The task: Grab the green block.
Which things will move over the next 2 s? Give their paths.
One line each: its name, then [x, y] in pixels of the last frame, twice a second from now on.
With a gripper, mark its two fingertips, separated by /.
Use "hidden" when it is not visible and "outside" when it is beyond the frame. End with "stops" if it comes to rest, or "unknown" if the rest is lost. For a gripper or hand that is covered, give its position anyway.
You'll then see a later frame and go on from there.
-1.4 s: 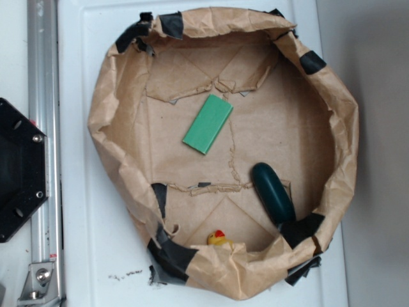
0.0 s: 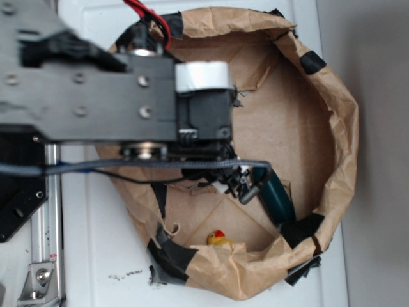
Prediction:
green block: hidden [208, 123] [220, 118] [219, 114] [228, 104]
robot gripper: [220, 182]/[208, 99] [215, 166]/[192, 99] [215, 142]/[201, 102] [213, 130]/[204, 105] [215, 122]/[206, 97]

